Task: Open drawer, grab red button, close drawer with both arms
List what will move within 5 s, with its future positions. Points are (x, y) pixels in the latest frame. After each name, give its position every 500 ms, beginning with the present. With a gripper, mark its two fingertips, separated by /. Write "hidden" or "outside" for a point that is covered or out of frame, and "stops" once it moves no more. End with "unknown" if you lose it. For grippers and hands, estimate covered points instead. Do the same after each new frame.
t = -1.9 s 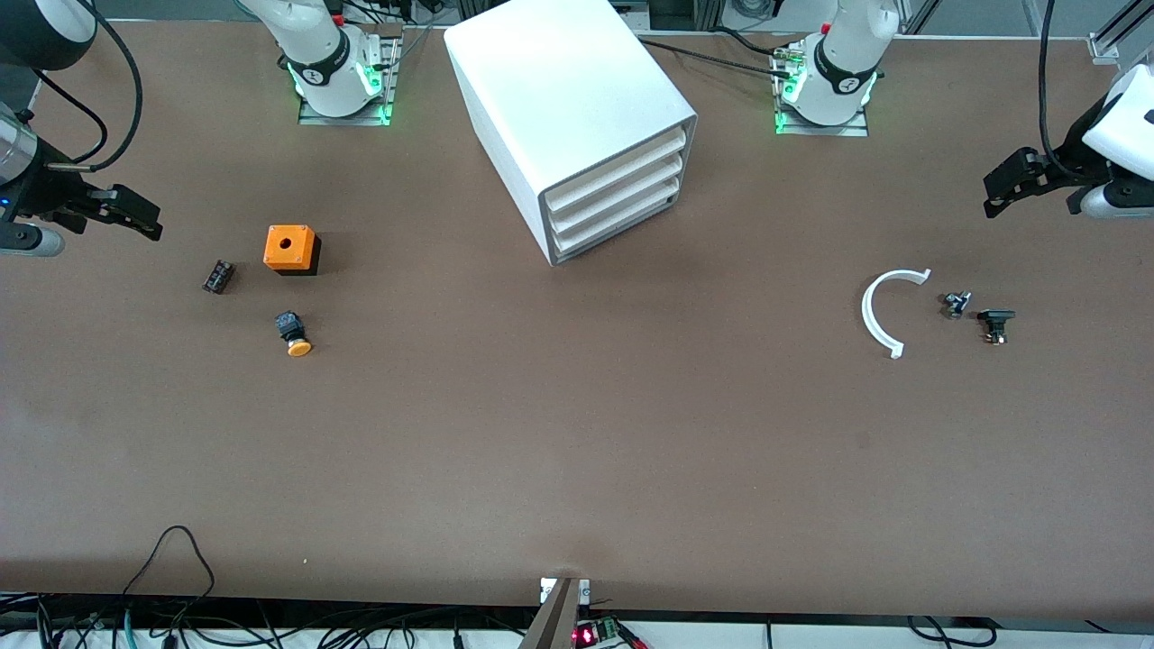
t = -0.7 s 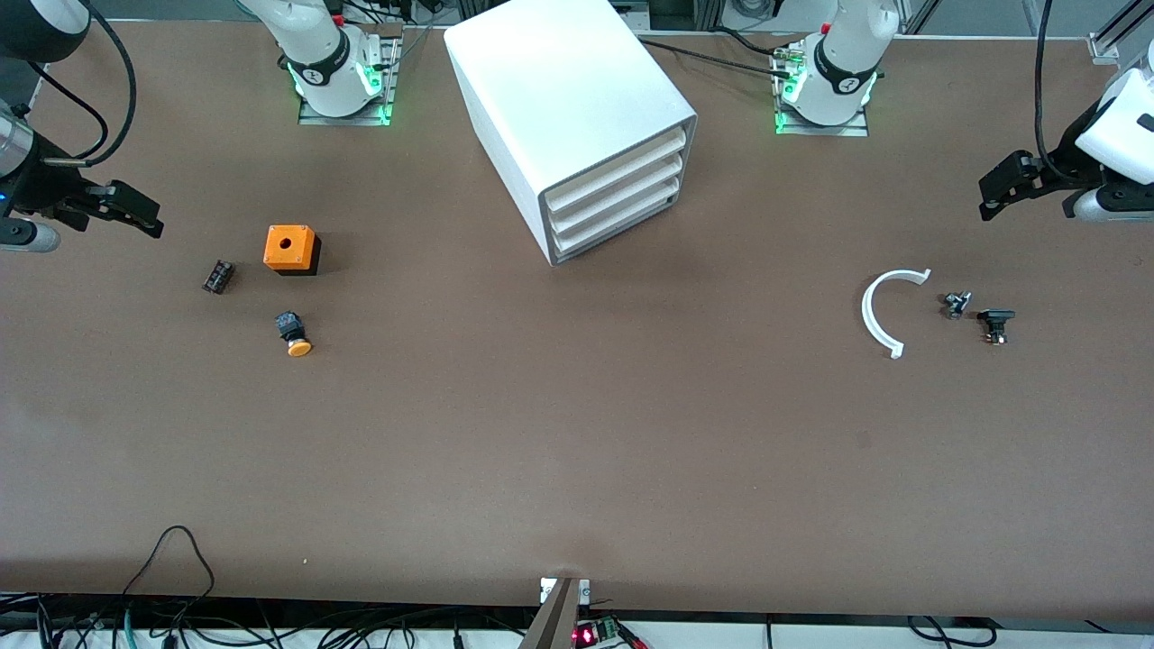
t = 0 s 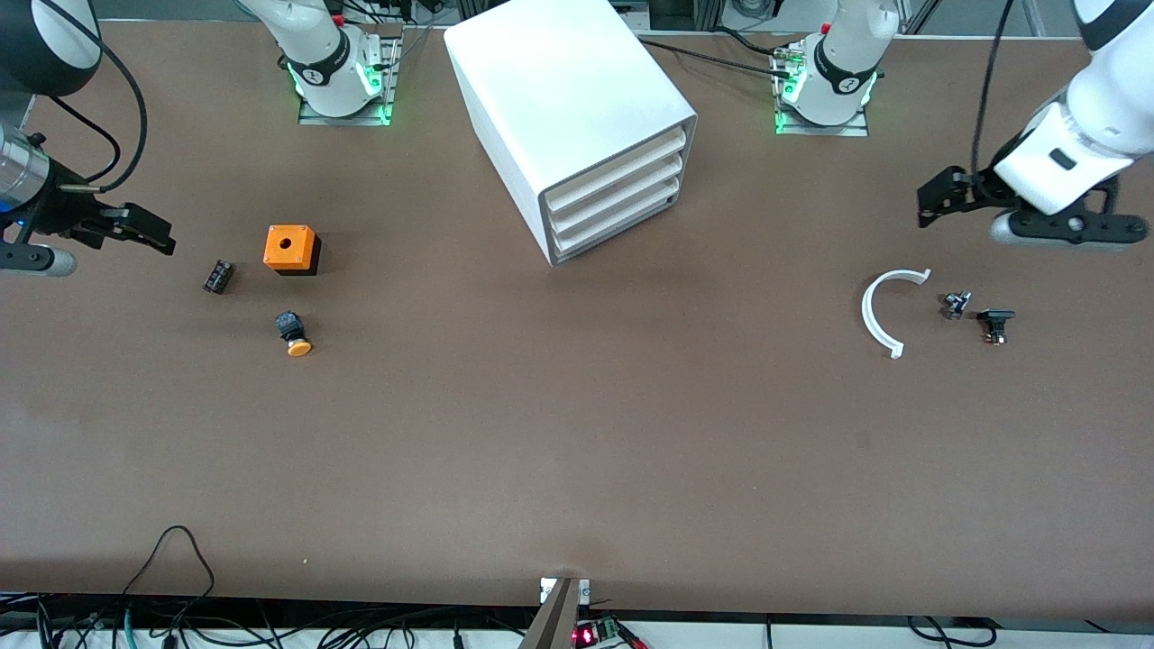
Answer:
white drawer: (593, 153) (593, 153) (593, 153) (593, 153) (593, 153) (593, 153) (607, 175) (619, 195) (632, 214) (638, 224) (638, 224)
red push button: hidden hidden hidden hidden hidden hidden (608, 193) (621, 212) (634, 231) (640, 240) (640, 240)
robot's left gripper: (923, 221)/(994, 225) (805, 237)/(852, 243) (700, 233)/(743, 240) (655, 201)/(691, 212) (635, 183)/(665, 199) (624, 175)/(645, 188) (654, 210)/(663, 215) (681, 253)/(697, 260) (754, 308)/(782, 316) (880, 267)/(934, 291) (967, 224)/(1040, 247)
robot's right gripper: (103, 243)/(168, 249) (114, 247)/(179, 252) (134, 245)/(197, 248) (138, 246)/(201, 247) (138, 246)/(201, 247) (138, 246)/(201, 247) (141, 244)/(204, 246) (207, 278)/(267, 268) (357, 313)/(413, 282) (512, 317)/(553, 271) (609, 275)/(636, 226)

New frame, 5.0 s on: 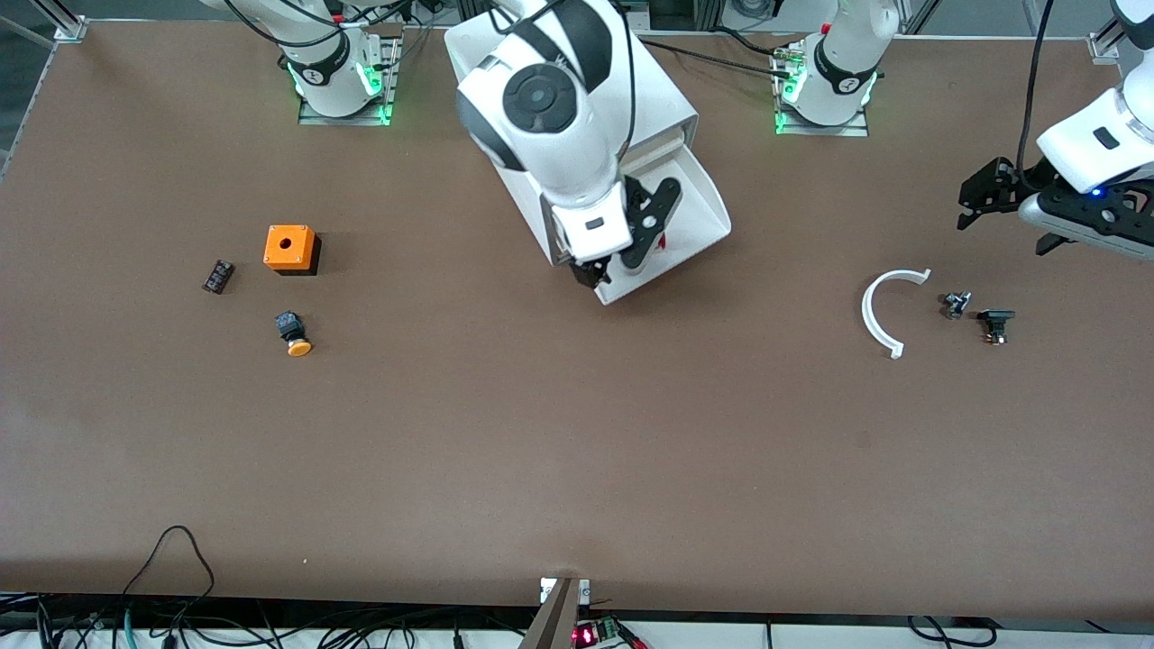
red push button: (640, 240) (640, 240) (640, 240) (640, 240) (640, 240) (640, 240) (646, 240) (647, 243) (586, 283) hidden hidden
robot's left gripper: (963, 225)/(1036, 248) (965, 223)/(1037, 243) (963, 223)/(1035, 241) (963, 223)/(1035, 241) (963, 223)/(1035, 241) (964, 223)/(1036, 241) (973, 245)/(1045, 261) (880, 270)/(945, 279) (766, 302)/(820, 298) (704, 297)/(751, 289) (665, 267)/(709, 257)
robot's right gripper: (604, 279)/(633, 229) (616, 275)/(629, 228) (618, 279)/(622, 231) (628, 268)/(631, 220) (627, 269)/(629, 222) (629, 259)/(630, 225) (629, 253)/(630, 232) (640, 252)/(646, 231) (586, 281)/(602, 261) (425, 331)/(449, 319) (337, 327)/(361, 321)

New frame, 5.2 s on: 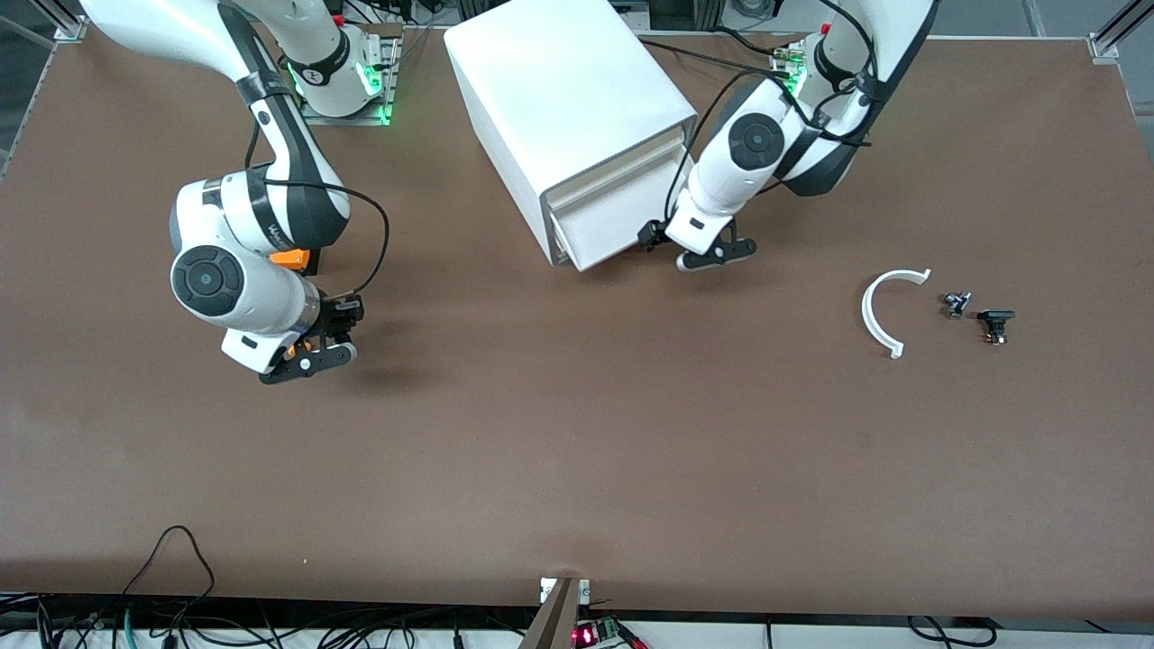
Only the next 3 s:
white drawer: (617, 193) (600, 165) (593, 153) stops
red push button: hidden (334, 344) (337, 360) (346, 374) stops
robot's left gripper: (649, 247)/(693, 237) (631, 208)/(677, 202) (650, 230)/(696, 220) (758, 311)/(801, 289) (886, 268)/(945, 261) (942, 210)/(1015, 202) (960, 218)/(1032, 207)
robot's right gripper: (326, 327)/(348, 321) (321, 323)/(342, 316) (321, 357)/(341, 351) (333, 369)/(355, 363) (308, 374)/(357, 363) (263, 348)/(317, 338) (172, 292)/(239, 296)

